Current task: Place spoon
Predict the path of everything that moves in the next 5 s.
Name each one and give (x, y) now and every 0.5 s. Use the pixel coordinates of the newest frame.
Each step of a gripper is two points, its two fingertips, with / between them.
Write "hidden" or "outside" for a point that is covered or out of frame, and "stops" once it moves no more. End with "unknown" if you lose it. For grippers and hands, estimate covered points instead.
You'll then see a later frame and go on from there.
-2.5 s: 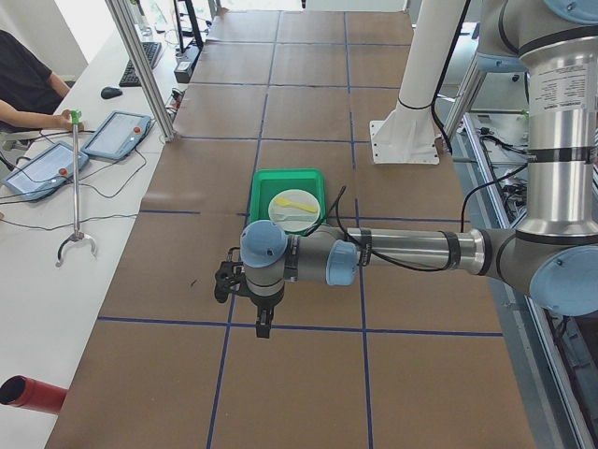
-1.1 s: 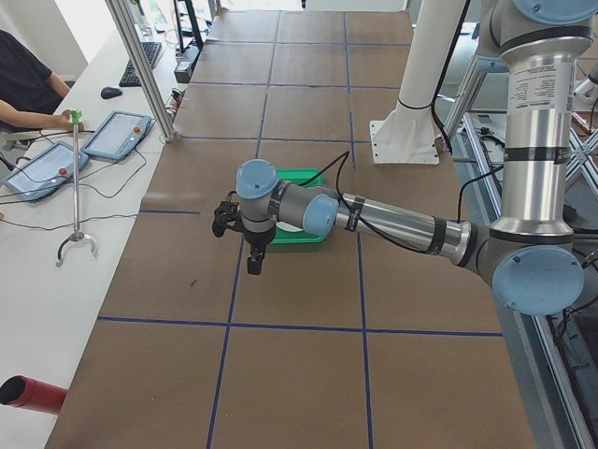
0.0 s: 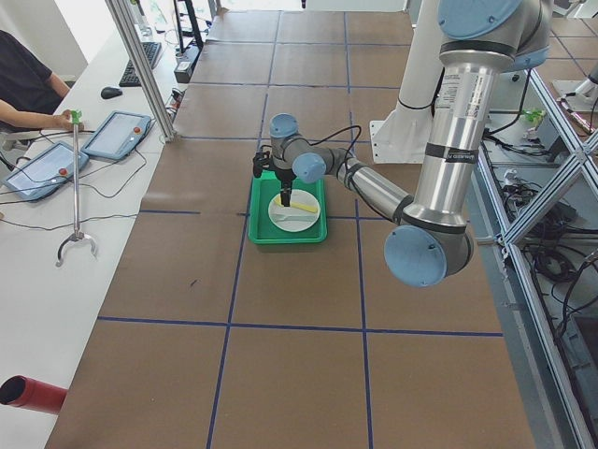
yellow plastic spoon: (295, 205) (295, 205) (295, 205) (295, 205) (295, 205) (295, 205) (294, 206) (286, 194) (278, 181) (283, 170) (287, 170)
robot's left gripper: (287, 206)/(290, 186) (292, 209)/(295, 193) (293, 210)/(295, 197) (293, 212)/(295, 198) (293, 213)/(295, 200) (293, 211)/(295, 202) (294, 208)/(295, 205) (287, 196)/(287, 193) (277, 184)/(277, 182) (283, 169)/(283, 166) (287, 176)/(287, 173)

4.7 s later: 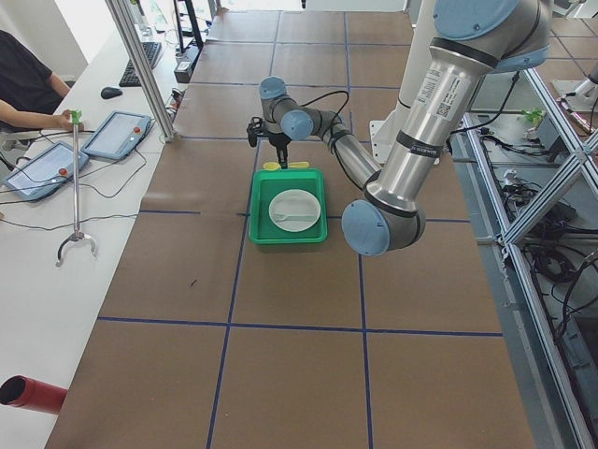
yellow plastic spoon: (285, 166) (289, 173) (292, 179) stops
robot's left gripper: (285, 169)/(285, 166) (290, 180)/(290, 177) (291, 184)/(291, 181) (289, 186)/(290, 174) (278, 169)/(279, 150) (252, 154)/(256, 134) (241, 210)/(254, 189) (243, 302)/(257, 272) (257, 338)/(265, 304) stops

